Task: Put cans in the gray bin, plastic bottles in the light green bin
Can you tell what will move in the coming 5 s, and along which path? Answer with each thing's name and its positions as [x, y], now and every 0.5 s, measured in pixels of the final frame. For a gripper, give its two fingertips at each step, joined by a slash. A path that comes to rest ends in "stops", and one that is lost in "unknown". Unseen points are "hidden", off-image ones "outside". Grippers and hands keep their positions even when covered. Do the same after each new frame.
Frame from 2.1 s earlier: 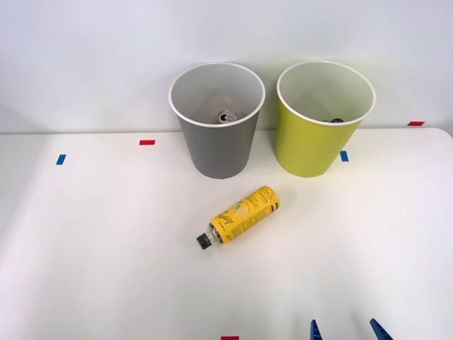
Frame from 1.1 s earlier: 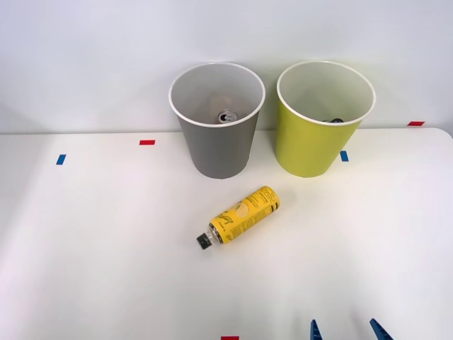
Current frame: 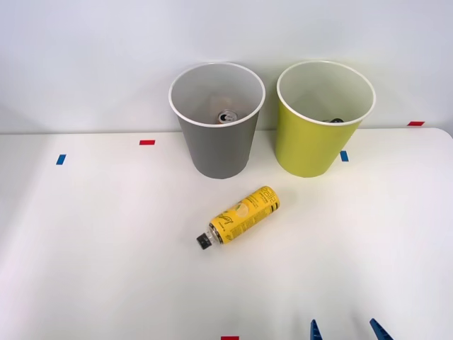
robot's right gripper: [316, 324]/[371, 323] [316, 324]/[371, 323] [316, 324]/[371, 323] [316, 324]/[371, 323] [316, 324]/[371, 323] [316, 323]/[370, 322] [311, 300]/[364, 293] [307, 269]/[353, 279] [290, 227]/[317, 264] [264, 209]/[287, 250] [253, 197]/[275, 237]

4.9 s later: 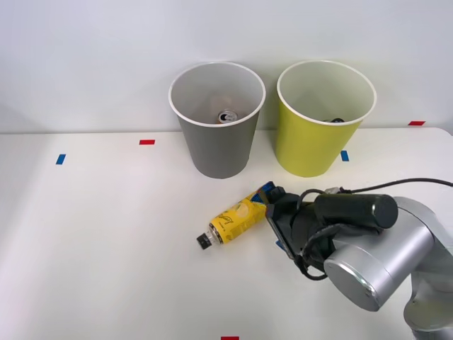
yellow-labeled plastic bottle: [241, 217] [241, 217] [241, 217] [241, 217] [241, 217] [241, 217] [249, 225] [259, 231] [268, 217] [280, 146] [286, 92]
robot's right gripper: [253, 199]/[276, 238] [255, 197]/[275, 239] [249, 188]/[268, 227] [250, 187]/[270, 225] [252, 189]/[271, 227] [253, 193]/[270, 220] [261, 205]/[264, 208] [265, 202]/[266, 202] [264, 179]/[265, 180] [276, 105]/[277, 105] [276, 27]/[277, 27]

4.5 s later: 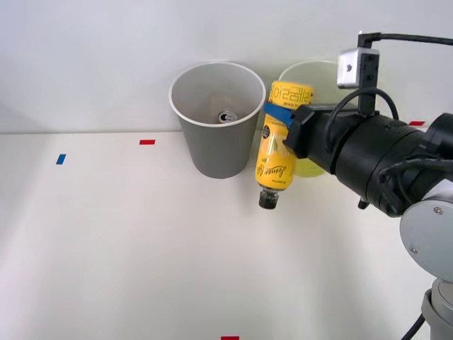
yellow-labeled plastic bottle: [281, 141] [287, 89] [292, 37] [307, 30] [322, 29] [333, 32] [308, 99] [302, 126] stops
robot's right gripper: [277, 100]/[278, 100] [277, 22]/[278, 22] outside outside outside outside outside [317, 31]/[371, 19] [316, 96]/[369, 90] [313, 176]/[362, 175] [331, 211]/[379, 217]

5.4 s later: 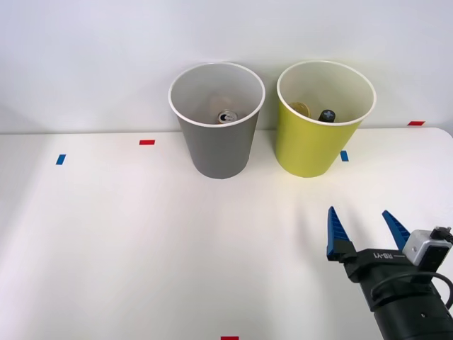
robot's right gripper: [334, 210]/[384, 213] [332, 211]/[381, 217] [320, 239]/[369, 240] [327, 274]/[381, 267] [333, 312]/[390, 306] [315, 316]/[370, 309] stops

